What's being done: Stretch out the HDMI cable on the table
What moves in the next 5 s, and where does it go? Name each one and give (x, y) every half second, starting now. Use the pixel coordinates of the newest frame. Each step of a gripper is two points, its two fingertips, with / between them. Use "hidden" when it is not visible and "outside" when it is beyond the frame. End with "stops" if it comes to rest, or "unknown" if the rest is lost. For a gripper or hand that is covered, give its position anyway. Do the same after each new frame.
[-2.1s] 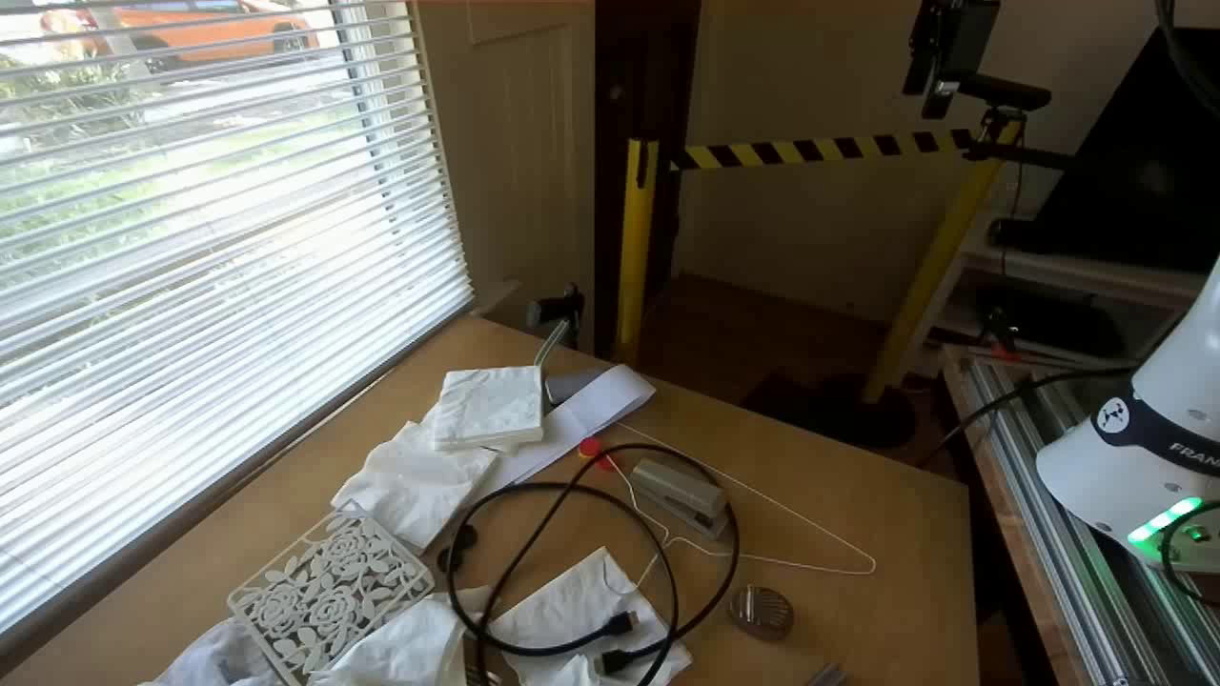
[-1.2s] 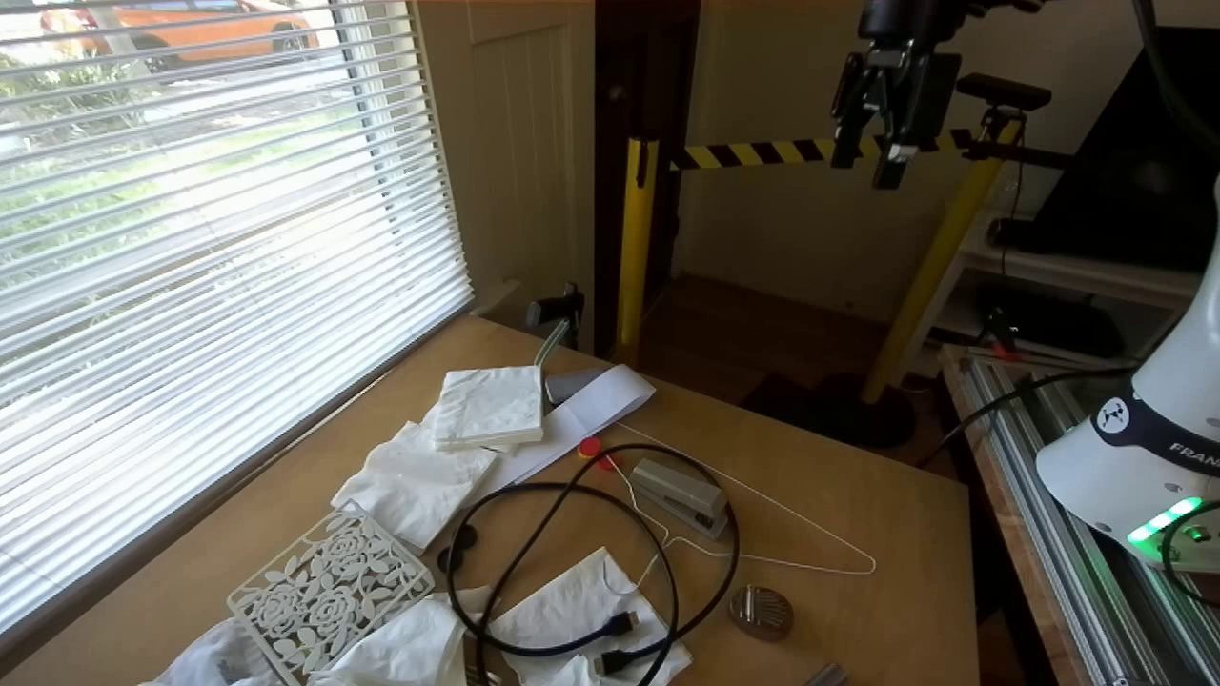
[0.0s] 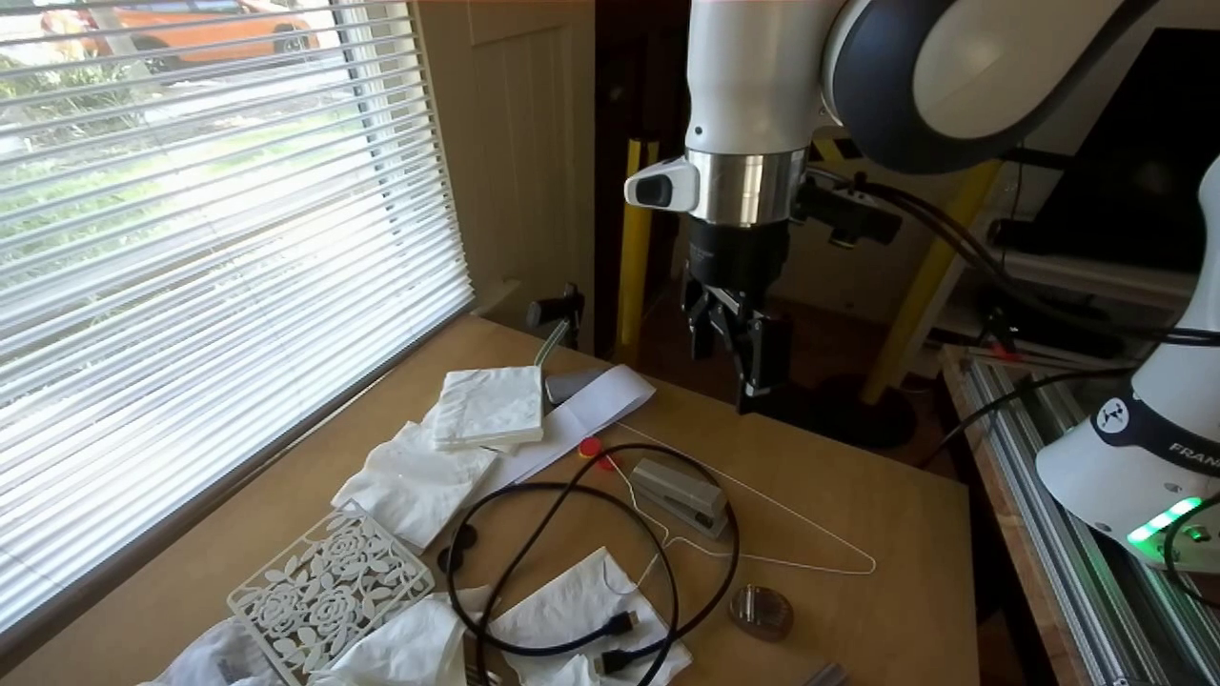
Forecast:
gripper: (702, 356)/(742, 405) (684, 386)/(726, 440) (614, 505)/(656, 568) (573, 548)/(610, 613) (585, 556)/(619, 620) (591, 574)/(622, 635) (590, 589)/(615, 641) (597, 600)/(607, 623) (596, 587)/(614, 627) (605, 585)/(625, 629) (619, 583)/(641, 628)

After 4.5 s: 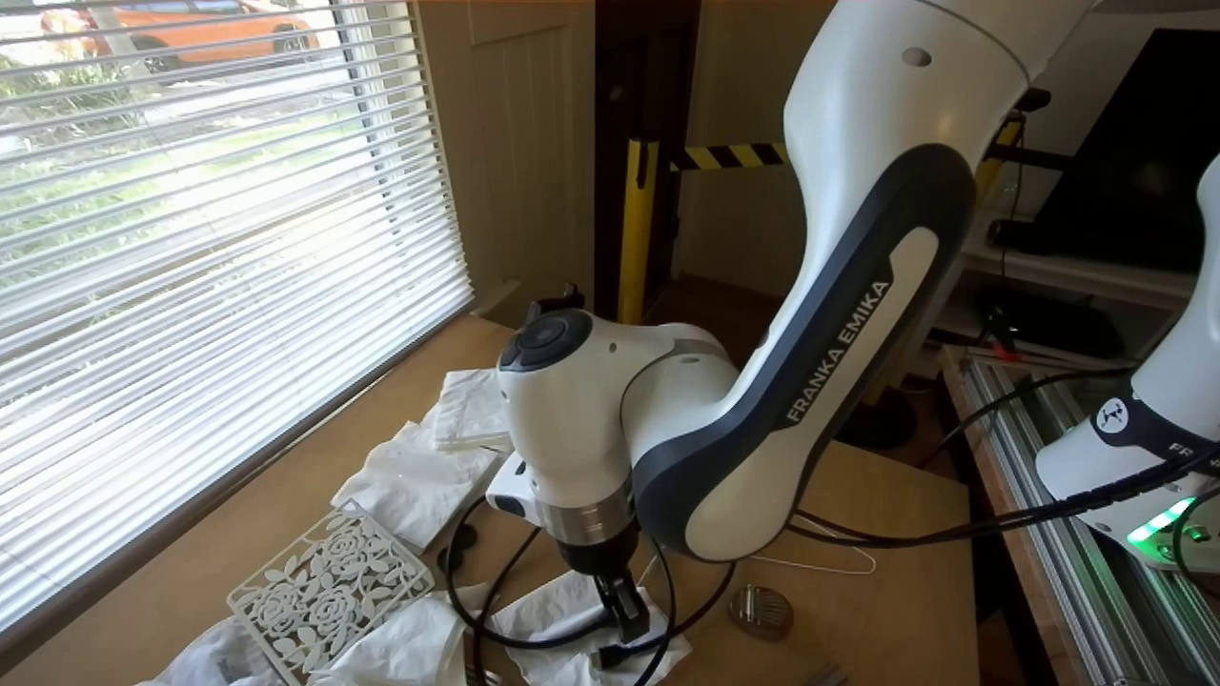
gripper: (607, 586)/(627, 629) (619, 583)/(641, 628) (616, 592)/(632, 627) (617, 599)/(632, 632) (617, 604)/(628, 629) (614, 610)/(619, 621) (603, 611)/(608, 620) (545, 529)/(547, 539) (521, 412)/(519, 420) (502, 457)/(498, 483) (530, 545)/(542, 617)

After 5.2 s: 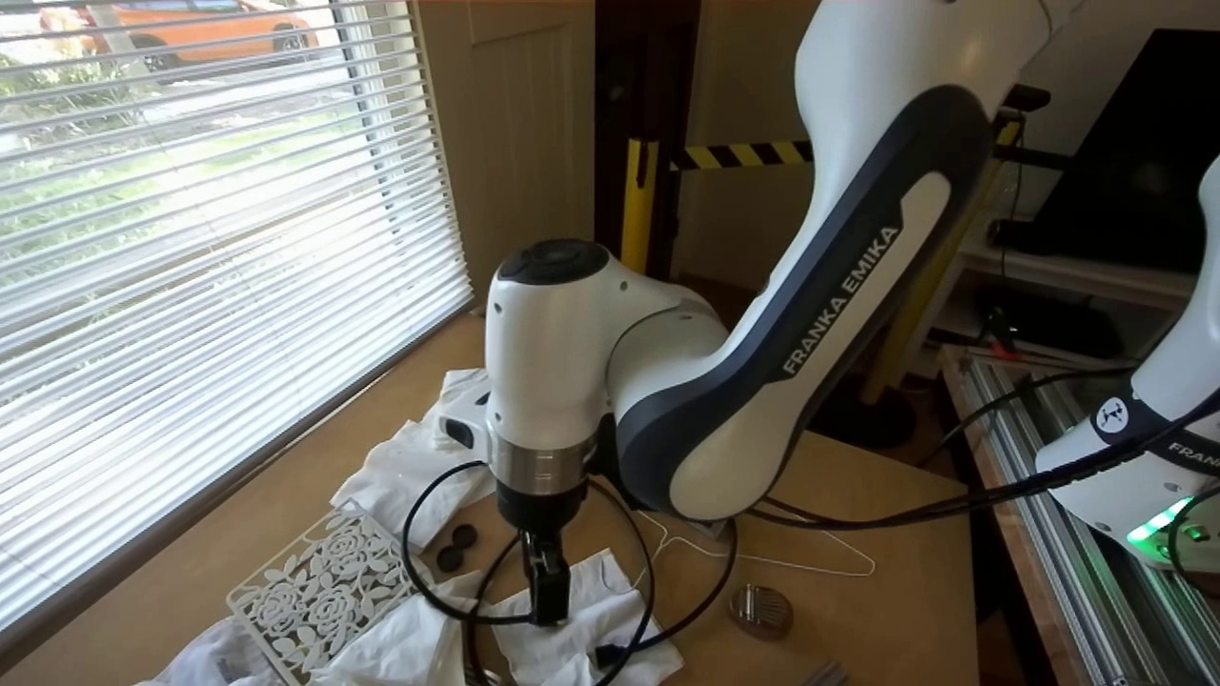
black HDMI cable: (568, 556) (568, 556) (568, 556) (567, 555) (561, 532) (553, 499) (563, 468) (565, 462) (574, 452) stops
gripper: (528, 537)/(542, 613) (515, 568)/(525, 633) (512, 599)/(518, 637) (510, 613)/(512, 627) (473, 582)/(473, 589) (419, 392)/(417, 397) (425, 330)/(422, 333) (413, 304)/(408, 306) (464, 250)/(460, 249) (482, 240)/(478, 237) (471, 232)/(467, 228)

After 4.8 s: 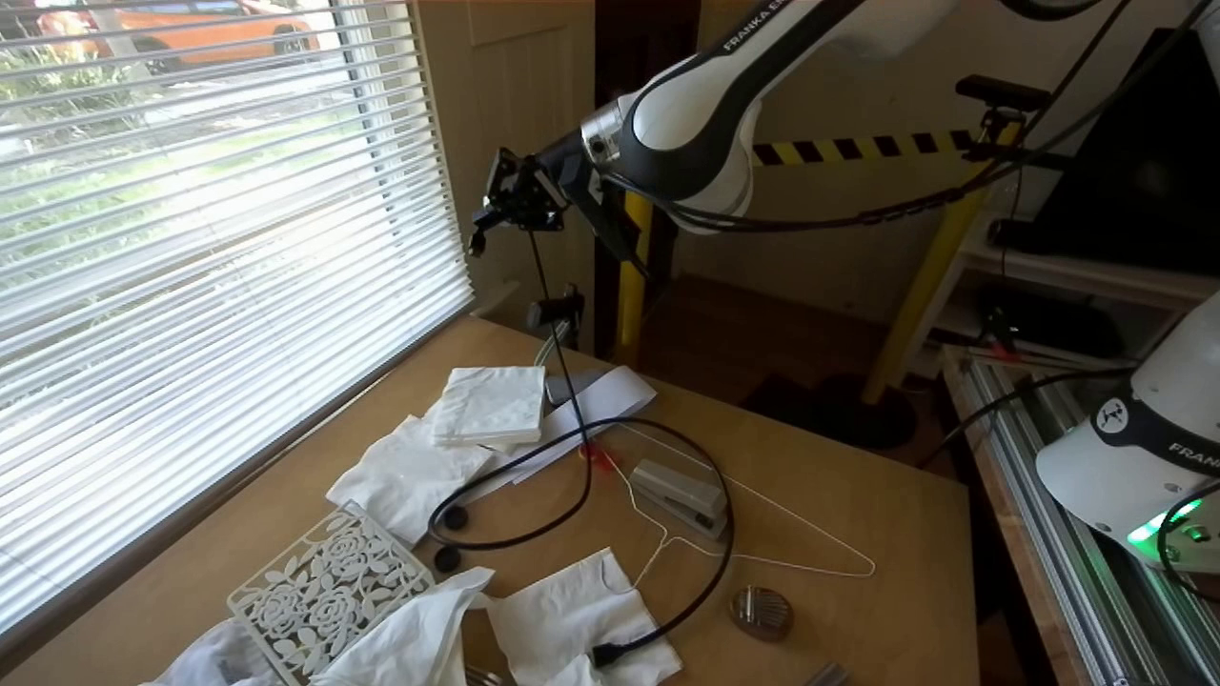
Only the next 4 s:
black HDMI cable: (579, 440) (576, 462) (572, 484) (584, 484) (622, 468) (688, 442) (714, 429) (701, 413) (701, 412)
gripper: (480, 224)/(476, 221) (437, 272)/(433, 269) (471, 345)/(466, 343) (586, 354)/(582, 354) (666, 333)/(663, 334) (722, 338)/(718, 339) (746, 328)/(722, 343) (707, 273)/(668, 308) (685, 268)/(654, 316)

